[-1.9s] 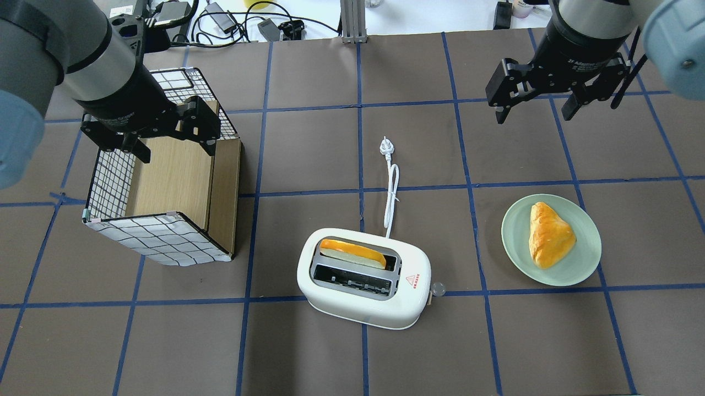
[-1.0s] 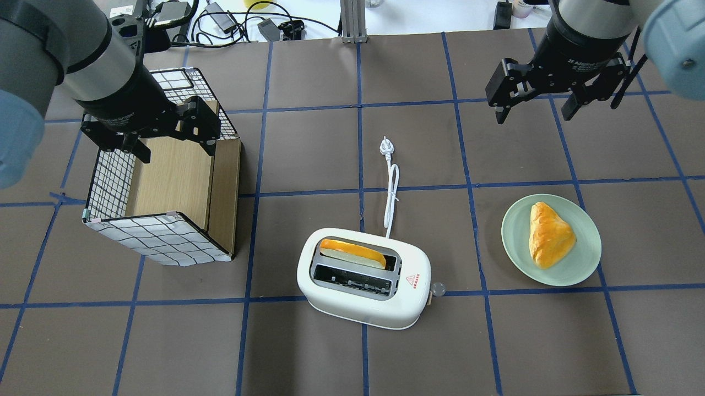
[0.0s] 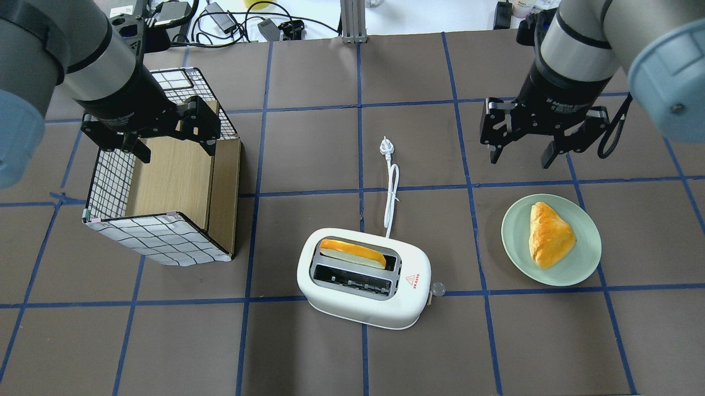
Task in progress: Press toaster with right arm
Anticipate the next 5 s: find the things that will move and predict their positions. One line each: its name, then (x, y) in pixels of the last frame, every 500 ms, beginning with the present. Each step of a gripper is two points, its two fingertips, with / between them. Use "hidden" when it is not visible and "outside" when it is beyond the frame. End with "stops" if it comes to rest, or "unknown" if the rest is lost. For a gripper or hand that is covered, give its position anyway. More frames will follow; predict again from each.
robot's right gripper: (492, 152)/(550, 157) (482, 227)/(486, 228) (457, 251)/(458, 251) (453, 266)/(453, 267) (454, 270)/(454, 270) (451, 266)/(452, 266) (447, 275)/(447, 275) (447, 290)/(447, 290) (445, 301)/(445, 301) (443, 293)/(443, 293) (442, 292)/(442, 292)

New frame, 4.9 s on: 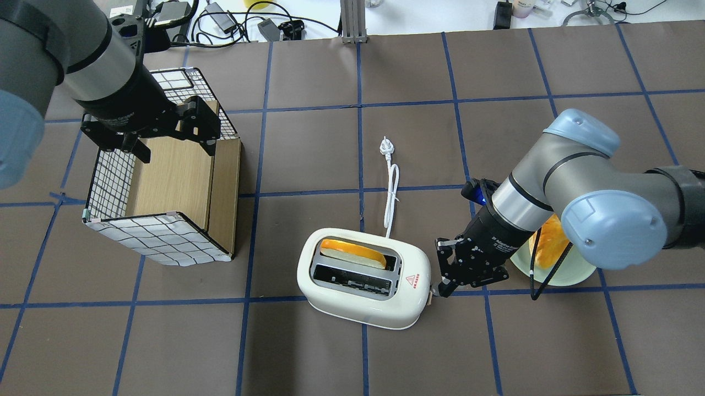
robot's right gripper: (442, 292)/(443, 292) (441, 290)/(442, 290) (440, 287)/(440, 287) (440, 290)/(440, 290) (439, 294)/(439, 294) (438, 295)/(438, 295) (439, 288)/(440, 289) (441, 271)/(442, 271) (460, 227)/(461, 227) (499, 172)/(500, 172) (504, 113)/(535, 117)

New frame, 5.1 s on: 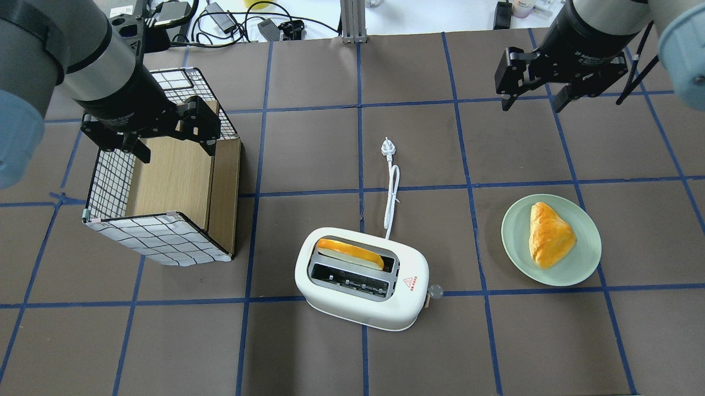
robot's right gripper: (506, 107)/(547, 109) (521, 103)/(583, 93) (531, 90)/(595, 77) (511, 96)/(569, 87) (511, 104)/(569, 95) (525, 111)/(587, 101) (523, 118)/(584, 109) (515, 125)/(576, 118) (498, 127)/(558, 122) stops

